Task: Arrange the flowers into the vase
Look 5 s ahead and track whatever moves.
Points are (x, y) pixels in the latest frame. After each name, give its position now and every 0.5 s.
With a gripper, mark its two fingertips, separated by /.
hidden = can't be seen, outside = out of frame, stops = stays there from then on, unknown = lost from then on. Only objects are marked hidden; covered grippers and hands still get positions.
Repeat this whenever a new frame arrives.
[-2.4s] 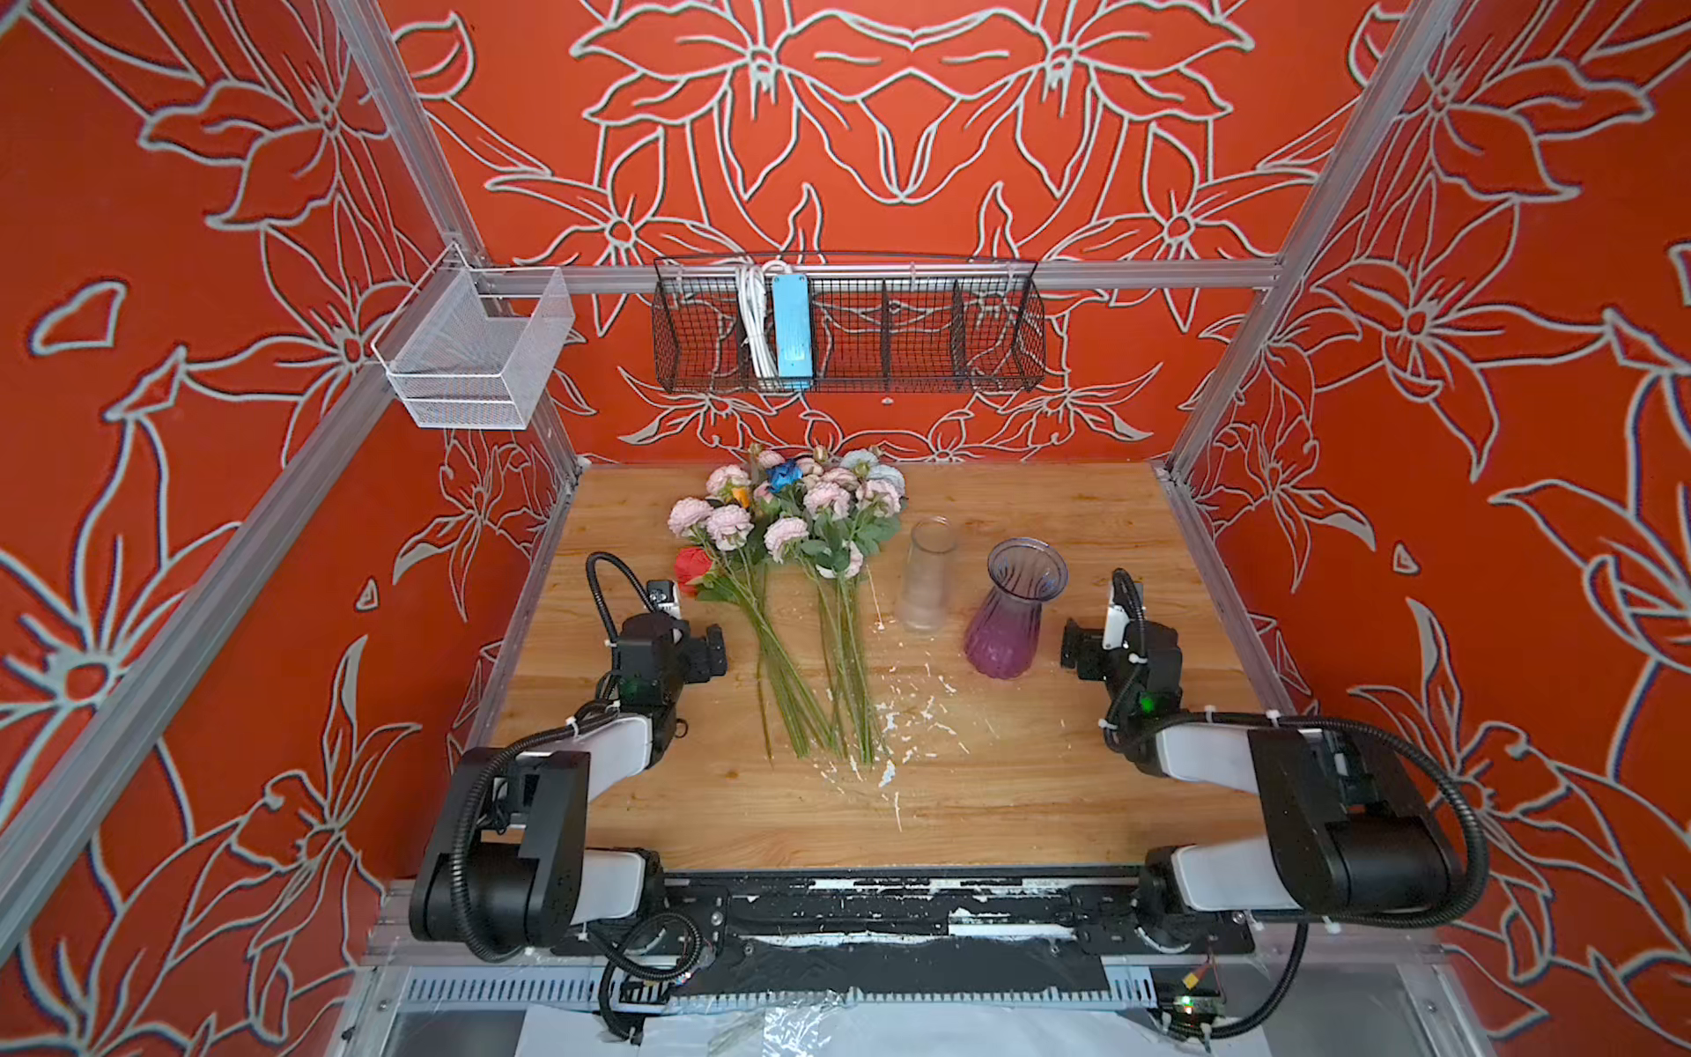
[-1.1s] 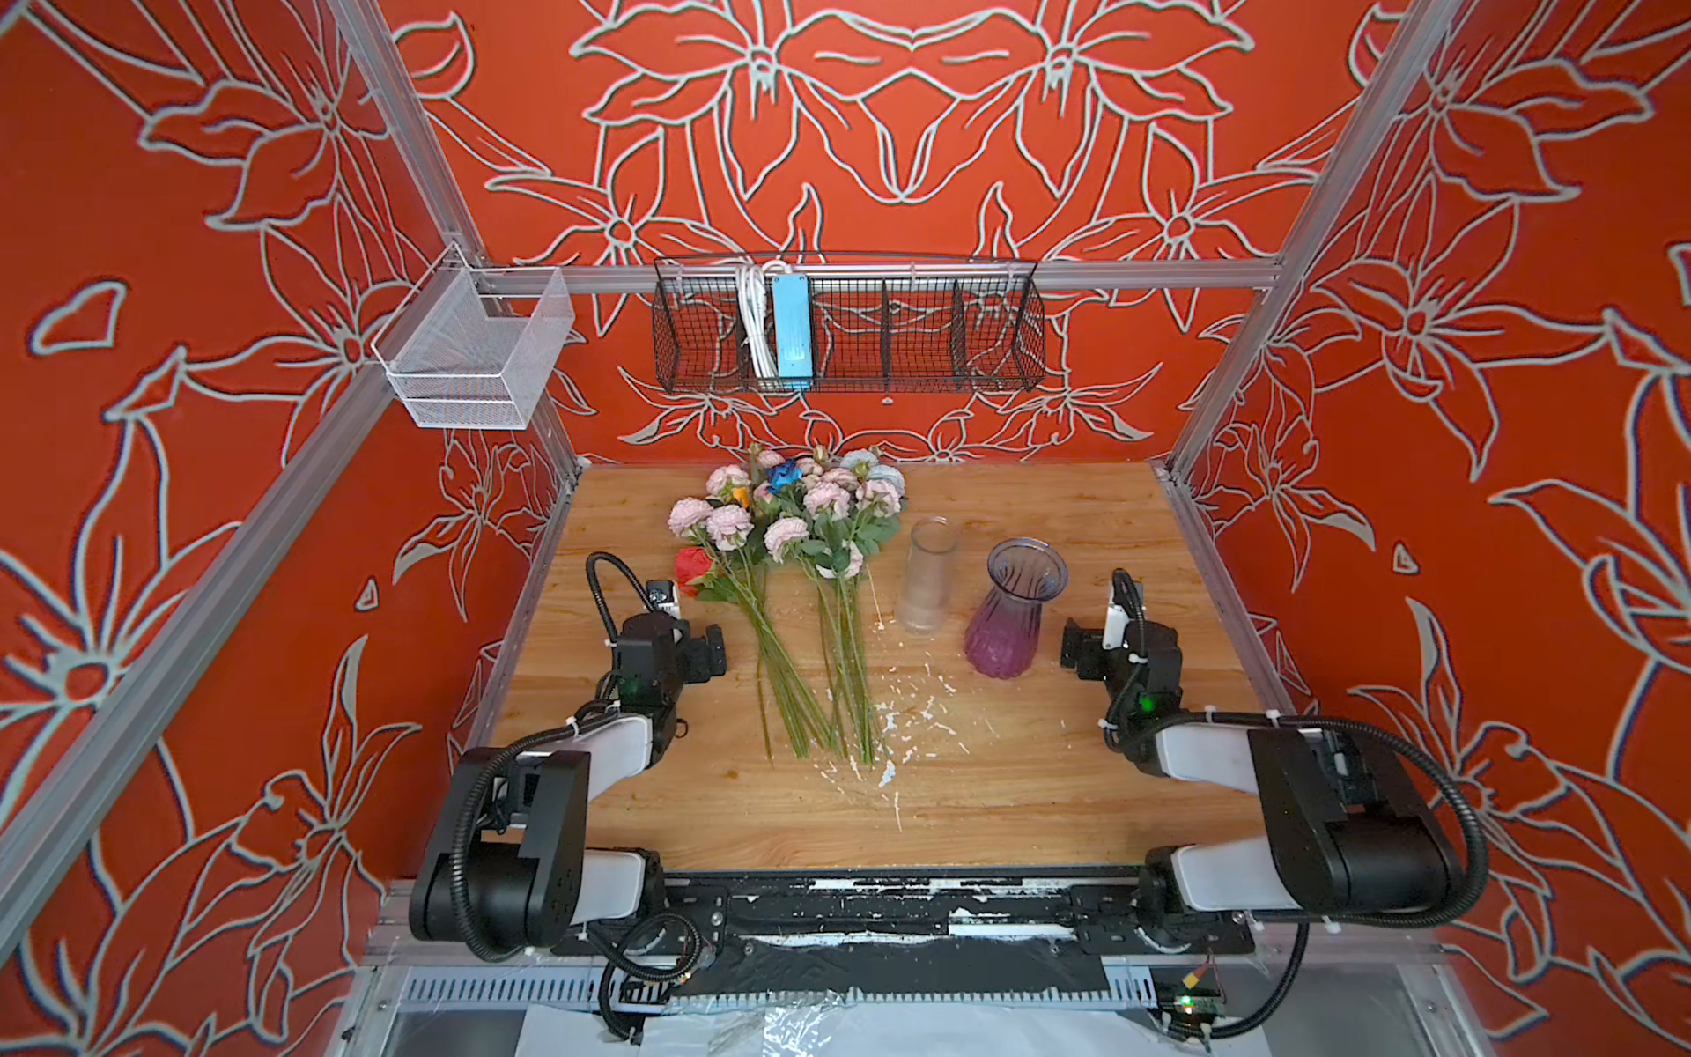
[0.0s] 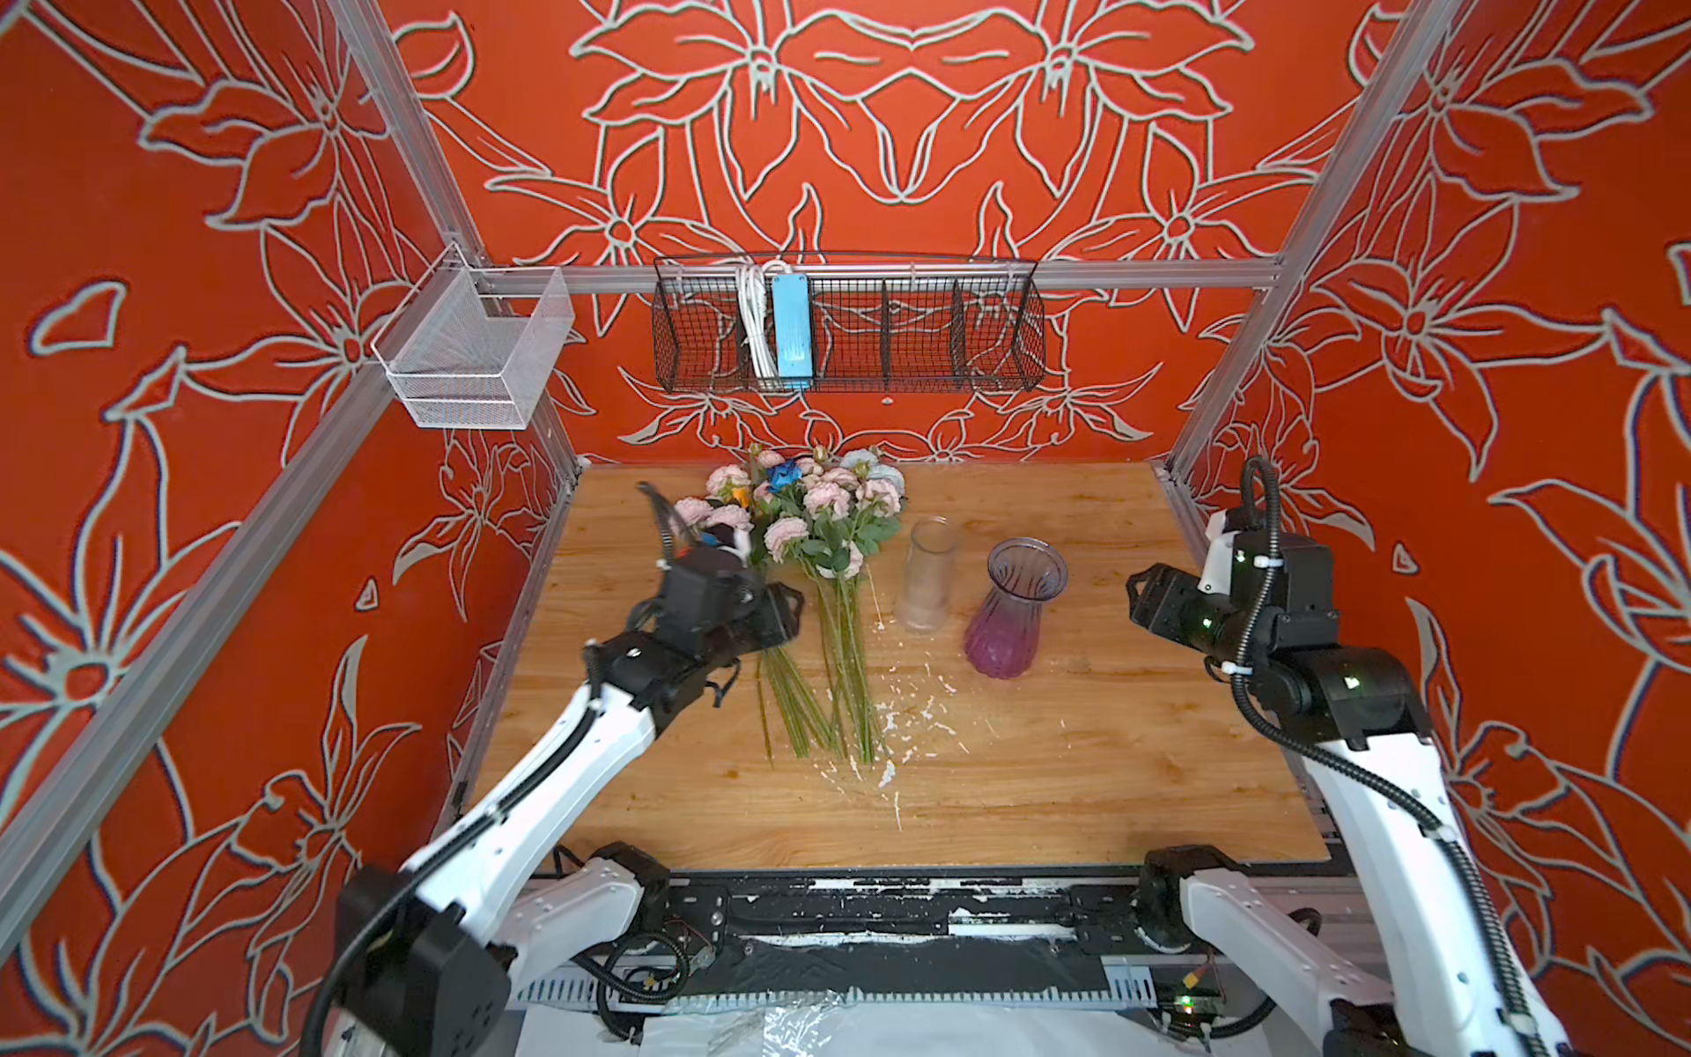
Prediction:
clear glass vase: (927, 573) (927, 573) (930, 572) (933, 570) (935, 568) (941, 558) (948, 544) (956, 531) stops
robot's left gripper: (765, 604)/(797, 595) (862, 623)/(889, 624) (897, 638)/(920, 641) (901, 623)/(922, 625) (895, 638)/(926, 638) (909, 622)/(940, 620) (907, 601)/(938, 599) (908, 589)/(938, 584) (902, 591)/(933, 587) (881, 598)/(918, 598) (778, 631)/(830, 627)
robot's right gripper: (1131, 582)/(1179, 601) (1106, 578)/(1152, 595) (1111, 592)/(1164, 612) (1117, 595)/(1172, 616) (1115, 592)/(1174, 615) (1118, 585)/(1176, 609) (1114, 589)/(1172, 612) (1090, 591)/(1143, 614) (1071, 586)/(1115, 608) (1059, 571)/(1095, 589) (1053, 572)/(1068, 578)

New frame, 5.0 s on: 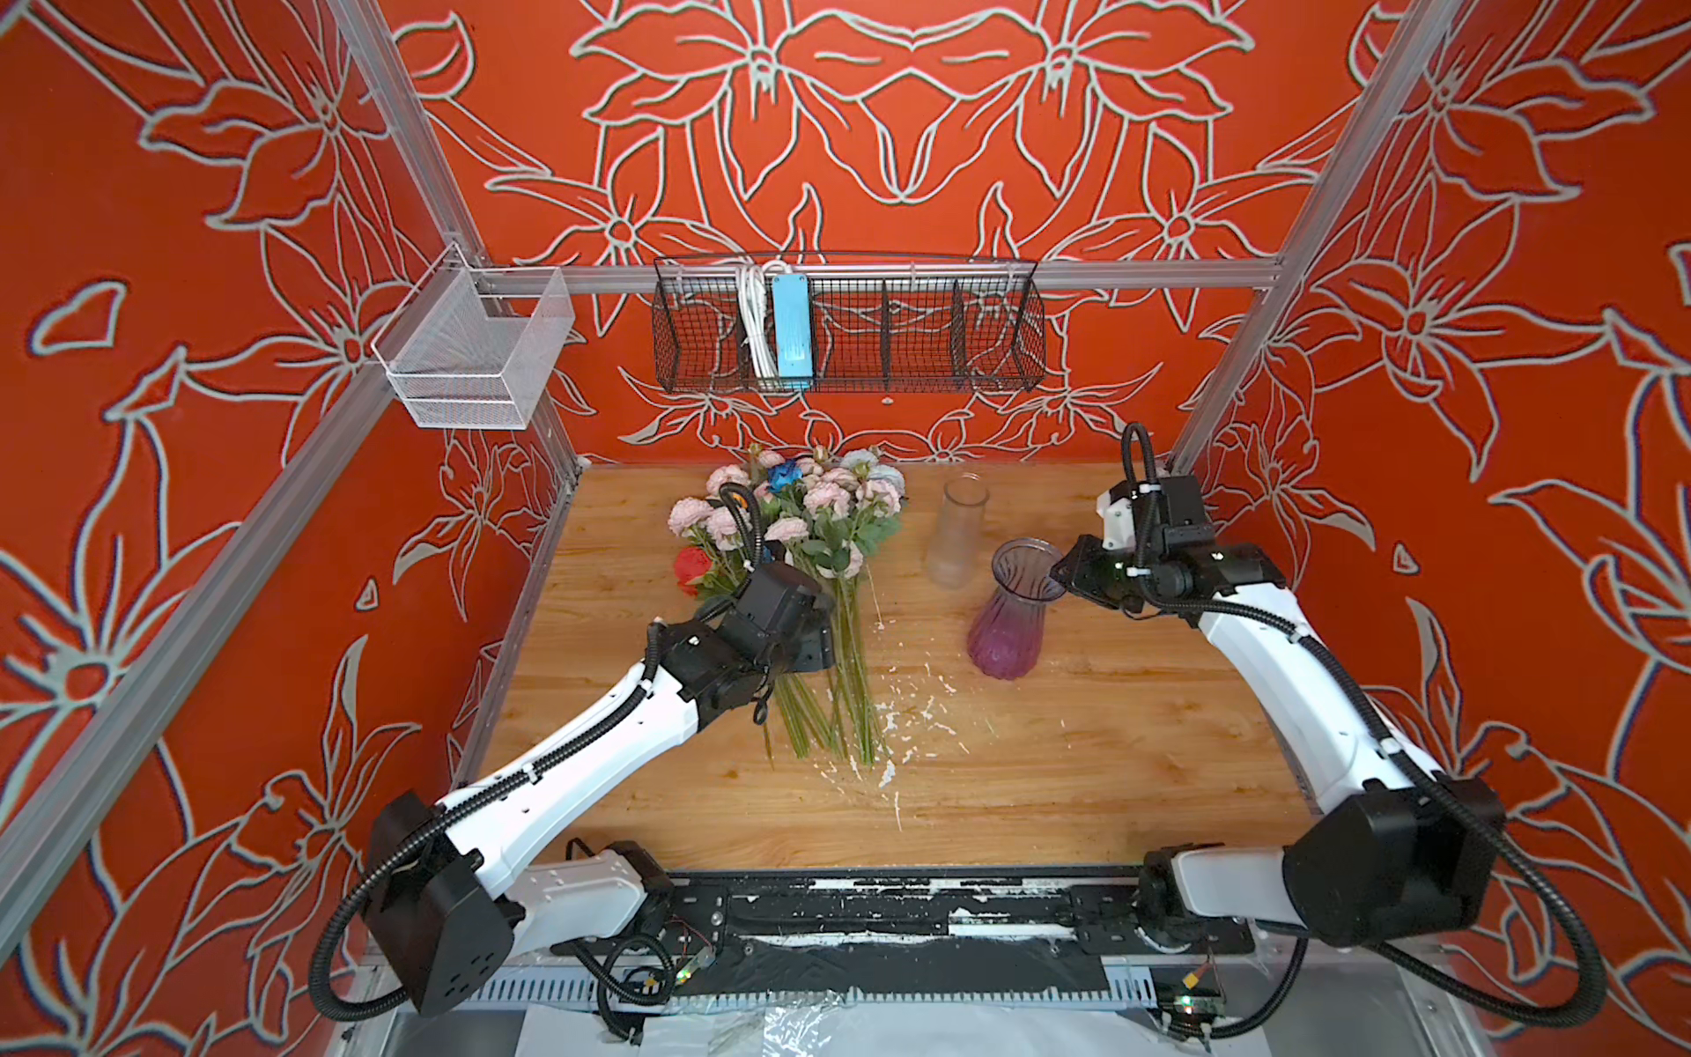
purple glass vase: (1015, 608) (1009, 617) (1003, 627) (997, 644) (994, 647) (990, 644) (985, 644) (977, 640) stops
leafy pink peony stem: (848, 576) (848, 576) (848, 576) (848, 576) (848, 576) (857, 574) (861, 562) (864, 537) (869, 499) (949, 478) (999, 458)
robot's left gripper: (778, 631)/(830, 627) (801, 634)/(843, 634) (835, 613)/(869, 615) (836, 621)/(859, 622) (849, 607)/(868, 609) (850, 612)/(859, 613) (857, 599)/(861, 599) (859, 576)/(862, 576) (855, 570)/(859, 571) (936, 550)/(939, 552) (966, 559)/(969, 561)
robot's right gripper: (1053, 572)/(1068, 578) (1051, 578)/(1057, 580) (1039, 590)/(1044, 592) (1036, 608)/(1042, 610) (1029, 611)/(1035, 613) (1027, 610)/(1033, 611) (1022, 606)/(1028, 608) (1002, 597)/(1008, 599) (996, 569)/(1023, 576) (1019, 537)/(1032, 534) (943, 528)/(949, 526)

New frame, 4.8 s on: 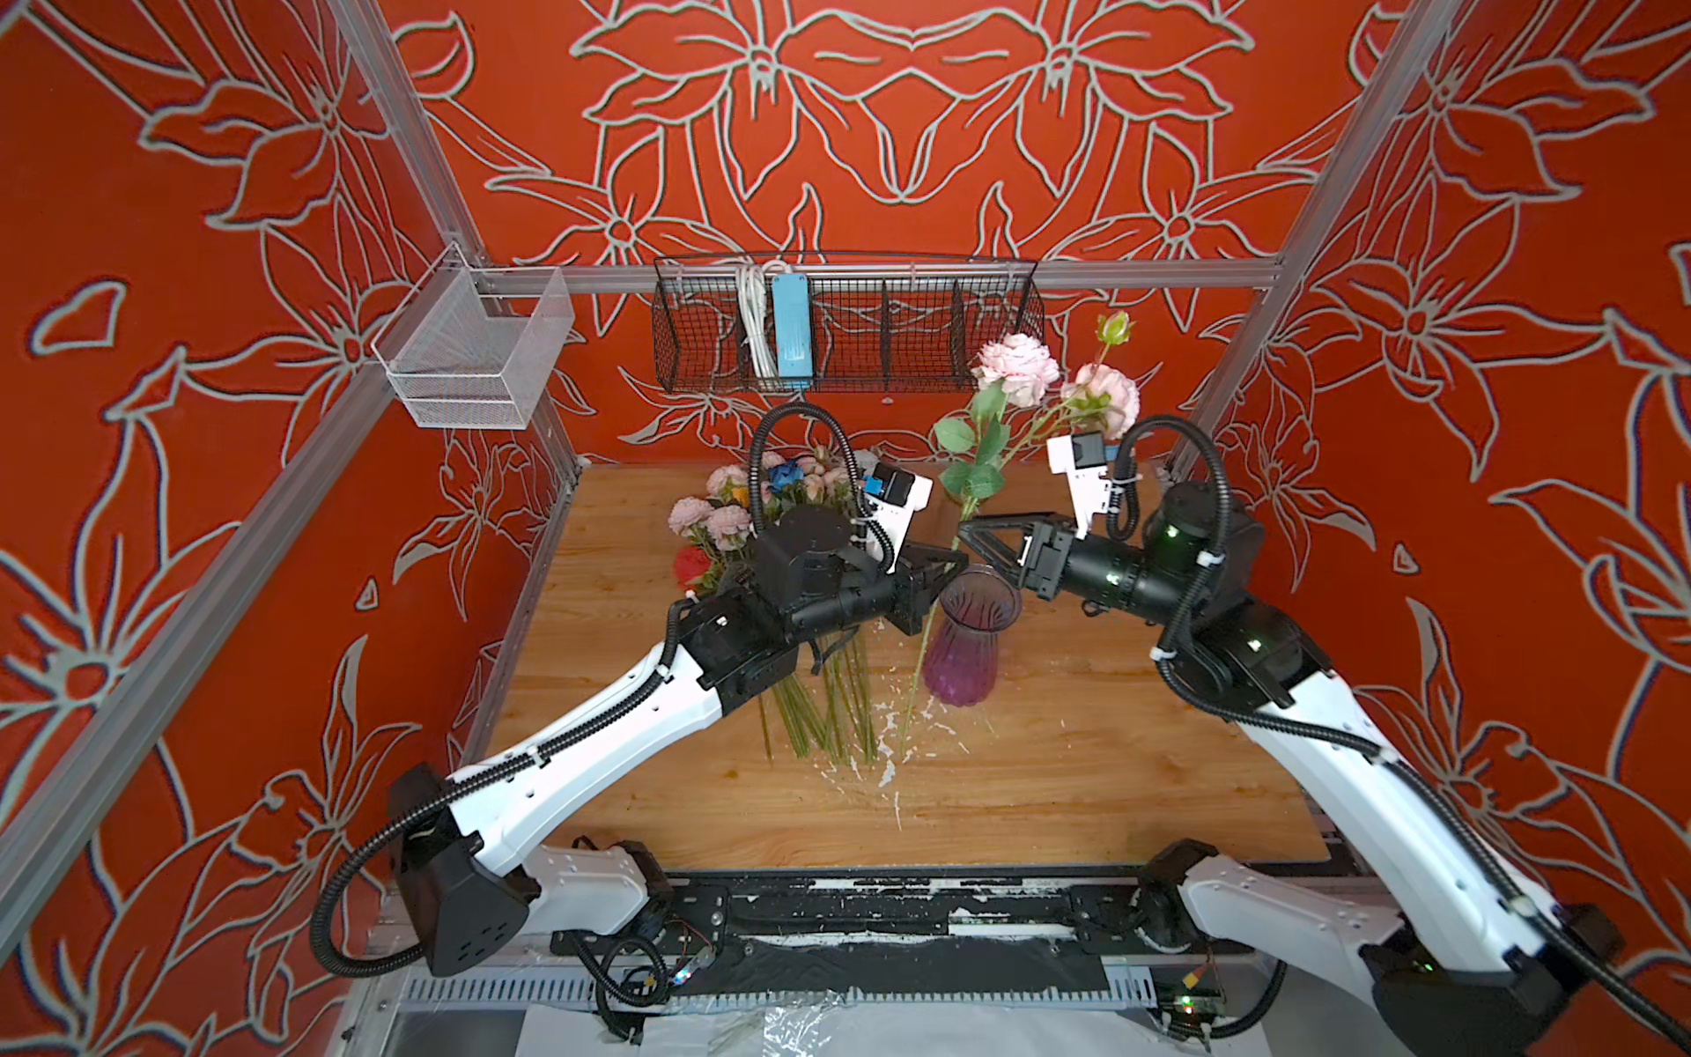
leafy pink peony stem: (996, 465) (1004, 447) (1081, 330) (1033, 394) (1001, 494) (980, 505) (986, 502) stops
pink peony stem: (824, 616) (824, 616) (824, 616) (824, 616) (824, 616) (824, 616) (824, 616) (824, 616) (824, 610) (819, 582) (806, 545)
robot's left gripper: (963, 560)/(967, 561) (956, 549)/(976, 561) (765, 595)/(833, 597) (695, 666)/(752, 653) (718, 652)/(782, 639) (740, 638)/(806, 626) (785, 645)/(828, 640) (823, 650)/(844, 650) (829, 654)/(832, 654) (820, 629)/(824, 629) (790, 594)/(794, 594)
robot's right gripper: (962, 531)/(973, 526) (940, 523)/(942, 522) (1004, 416)/(1009, 415) (989, 454)/(995, 453) (966, 540)/(976, 539) (980, 548)/(1009, 546) (1027, 620)/(1055, 619) (1051, 674)/(1073, 676) (1054, 675)/(1075, 676) (1052, 671)/(1079, 673) (1054, 667)/(1093, 670)

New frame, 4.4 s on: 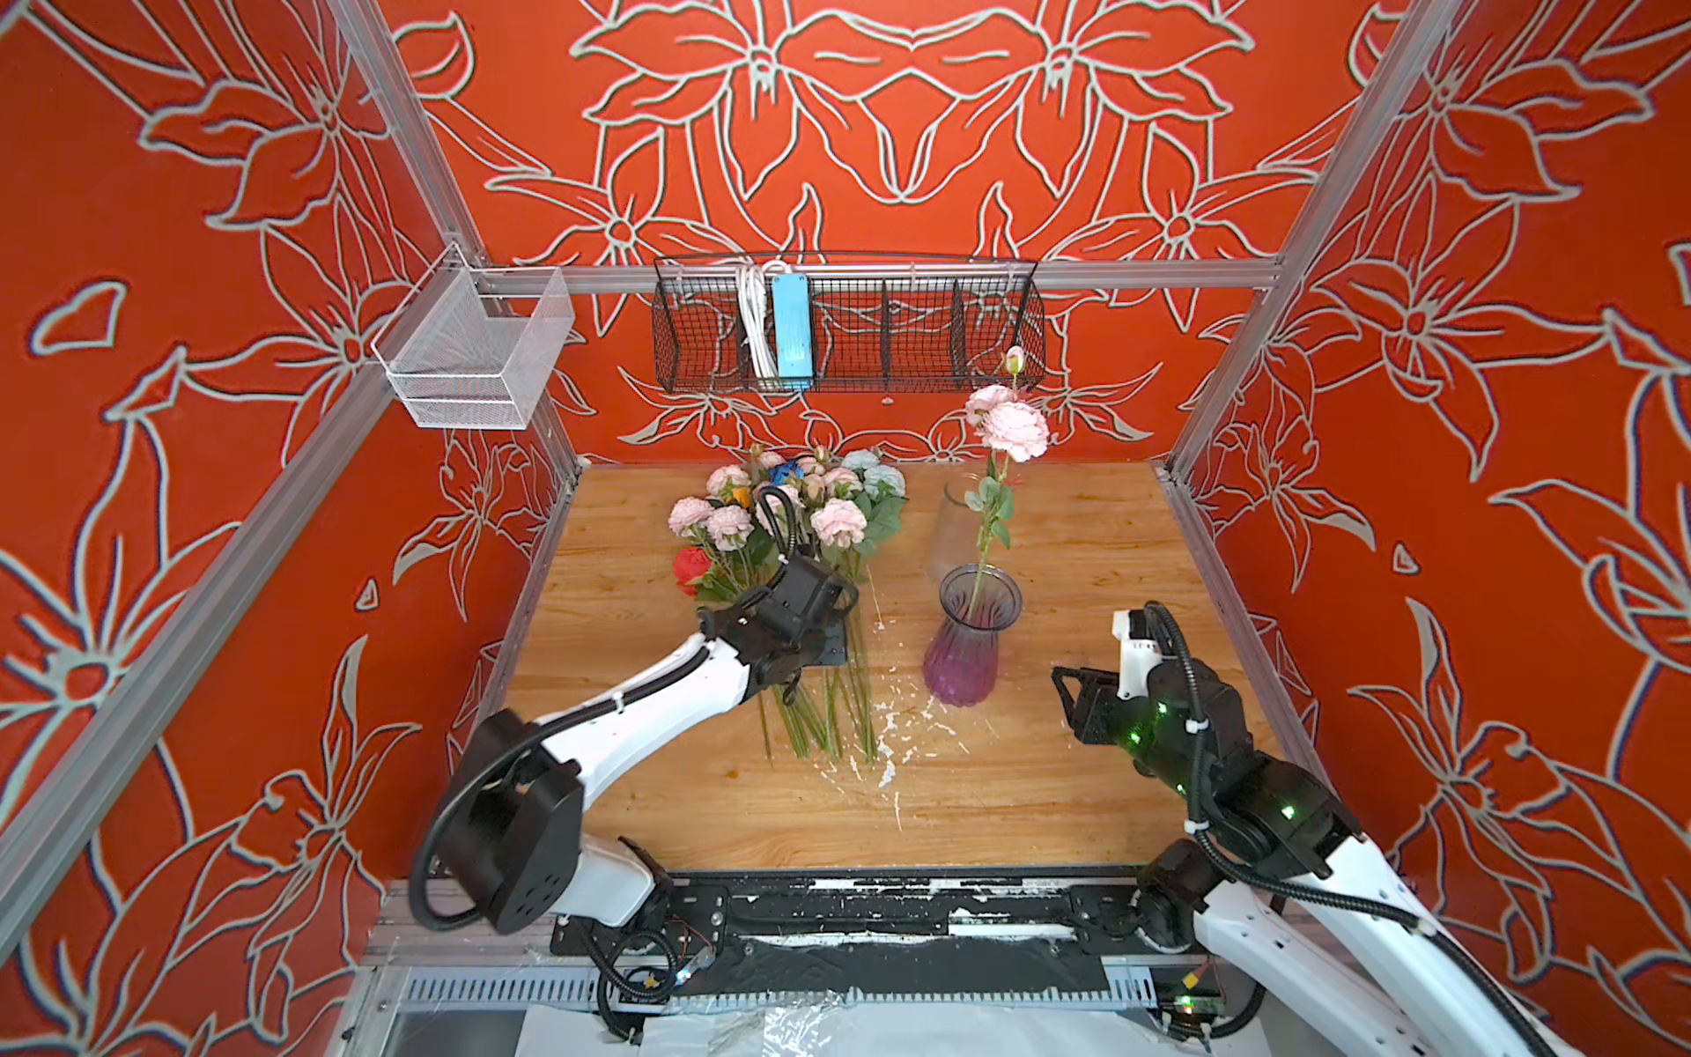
pink peony stem: (822, 589) (808, 552) (795, 515) (923, 497) (992, 499) (997, 490) (1051, 434) (1034, 437) (988, 486) (967, 526) (954, 550)
robot's left gripper: (823, 633)/(827, 632) (795, 601)/(799, 601) (812, 586)/(816, 587) (919, 596)/(922, 599) (970, 613)/(973, 615) (970, 611)/(973, 613) (890, 610)/(928, 636) (796, 631)/(839, 648) (799, 631)/(852, 650) (800, 622)/(855, 631) (803, 629)/(832, 627)
robot's right gripper: (1054, 672)/(1078, 674) (1052, 666)/(1092, 669) (1057, 667)/(1091, 667) (999, 620)/(1016, 603) (969, 581)/(979, 570) (963, 562)/(966, 560) (999, 523)/(1001, 522) (1009, 468)/(1013, 467) (988, 541)/(1014, 534) (1037, 586)/(1065, 580) (1061, 650)/(1084, 650)

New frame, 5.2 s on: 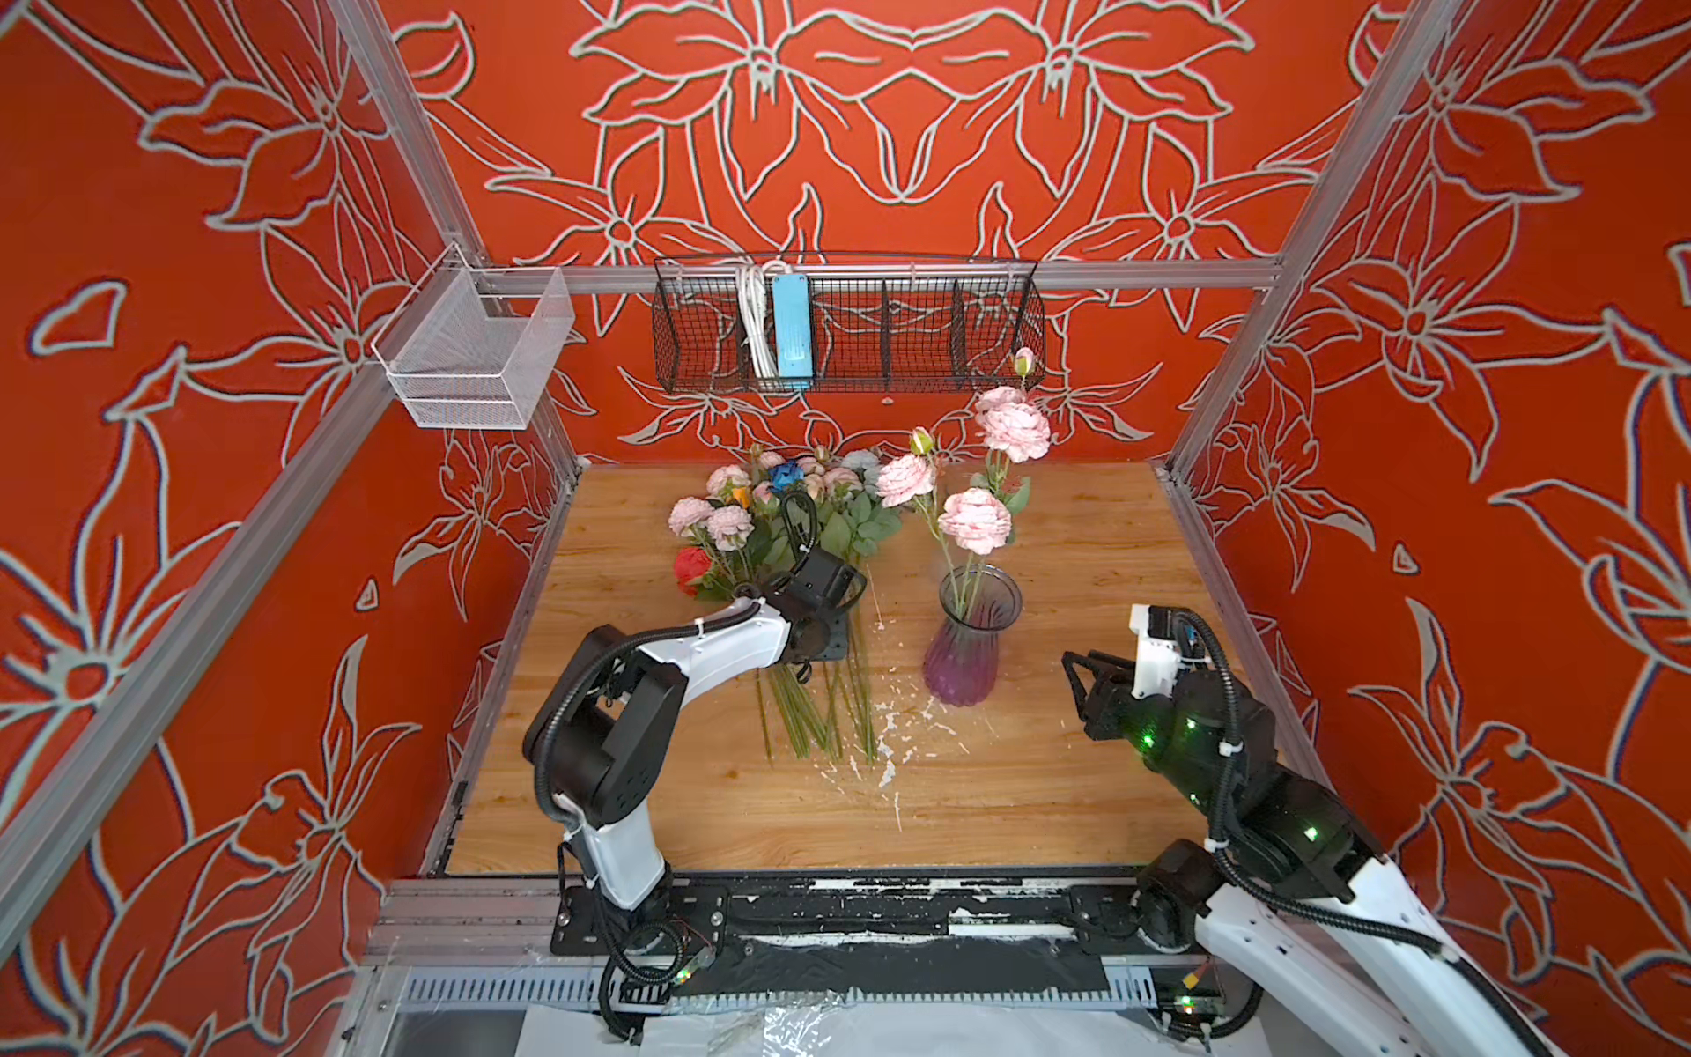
cream rose stem: (803, 563) (803, 563) (801, 563) (771, 544) (740, 515) (910, 495) (1021, 480) (1095, 423) (1138, 325) (1052, 435) (1000, 508)
robot's left gripper: (811, 640)/(833, 639) (815, 661)/(826, 661) (823, 644)/(826, 644) (802, 623)/(804, 622) (778, 659)/(780, 659) (926, 650)/(928, 651) (962, 650)/(964, 652) (904, 627)/(944, 657) (768, 651)/(815, 655) (748, 663)/(792, 664) (748, 669)/(793, 669)
robot's right gripper: (1064, 656)/(1086, 656) (1068, 659)/(1091, 660) (1069, 660)/(1091, 661) (1070, 658)/(1092, 658) (997, 632)/(1019, 629) (959, 603)/(973, 588) (956, 590)/(960, 587) (989, 564)/(991, 563) (1051, 438)/(1055, 437) (989, 524)/(1006, 520) (997, 552)/(1026, 545)

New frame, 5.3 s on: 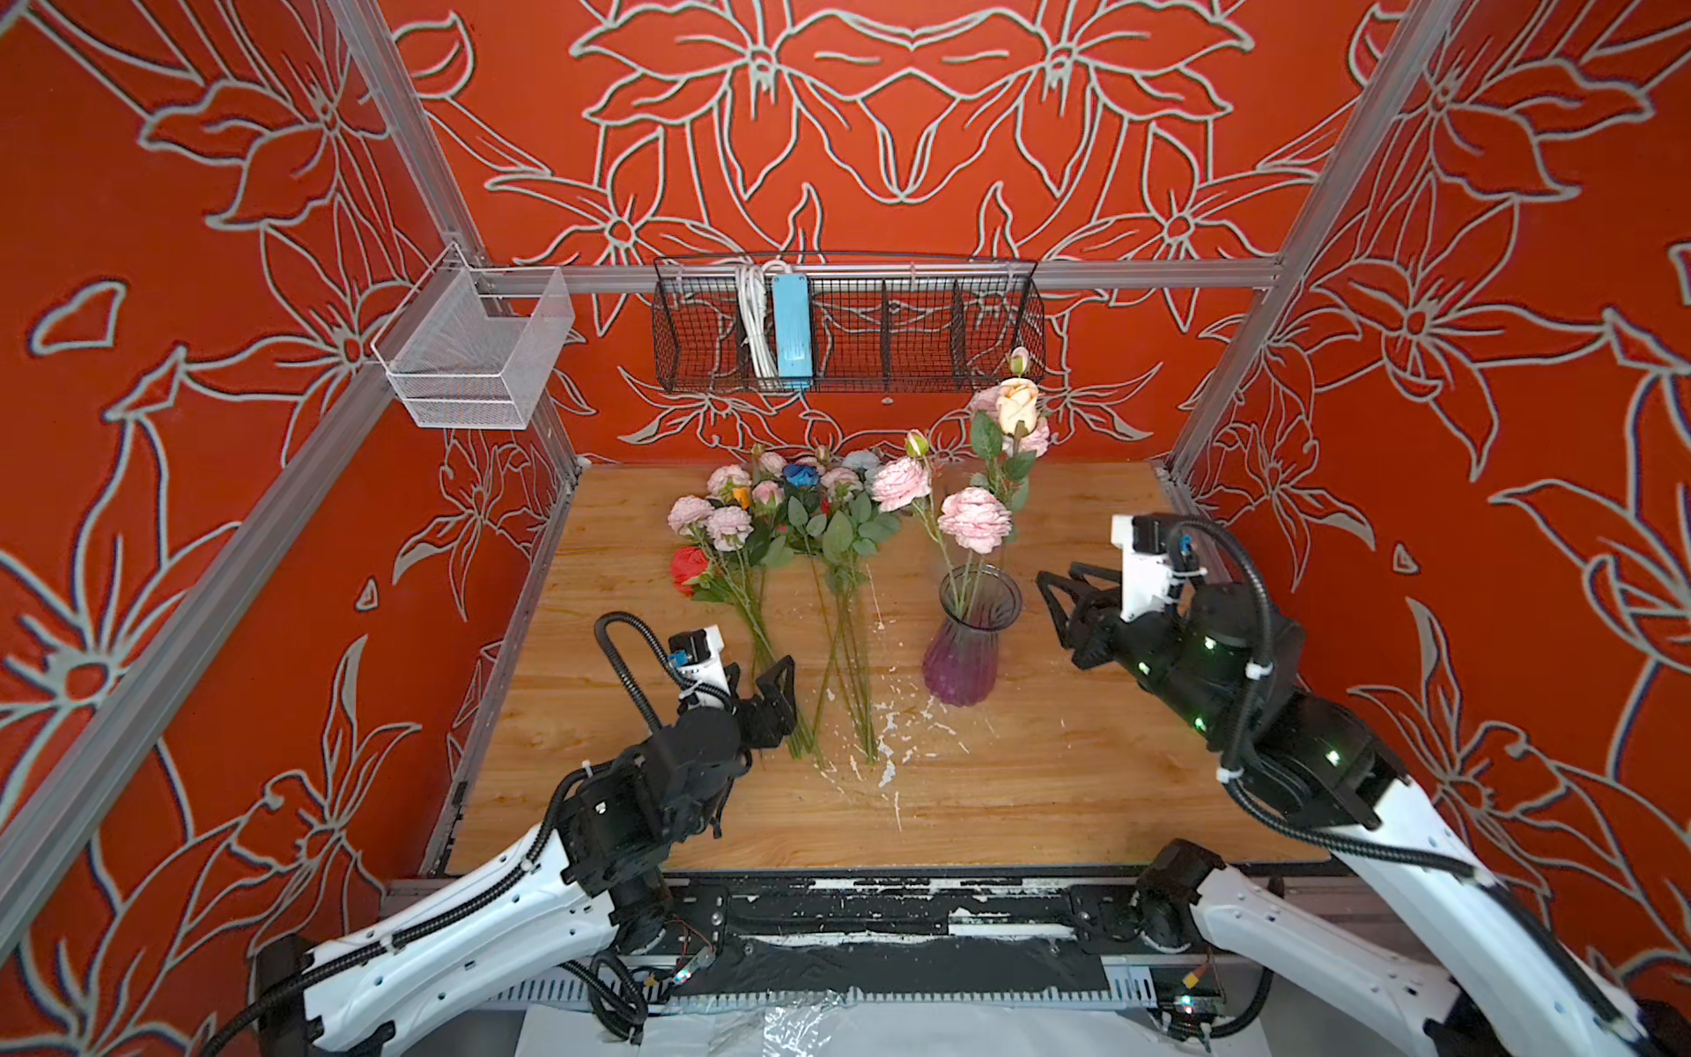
pink peony stem: (743, 589) (743, 589) (743, 589) (743, 589) (743, 589) (751, 577) (761, 560) (779, 535) (846, 471) (1001, 369) (1115, 362)
robot's left gripper: (741, 668)/(792, 662) (742, 634)/(776, 617) (755, 617)/(770, 611) (750, 620)/(765, 614) (747, 626)/(757, 622) (753, 614)/(756, 613) (772, 600)/(775, 599) (790, 589)/(792, 588) (822, 585)/(825, 586) (973, 505)/(976, 508) (1075, 472)/(1078, 475)
robot's right gripper: (1036, 574)/(1066, 567) (1050, 680)/(1066, 680) (1055, 687)/(1069, 688) (1057, 690)/(1072, 691) (1059, 693)/(1074, 694) (1065, 687)/(1080, 687) (1071, 689)/(1086, 689) (1067, 680)/(1084, 680) (1055, 664)/(1072, 663) (1090, 665)/(1109, 668) (1102, 667)/(1123, 672)

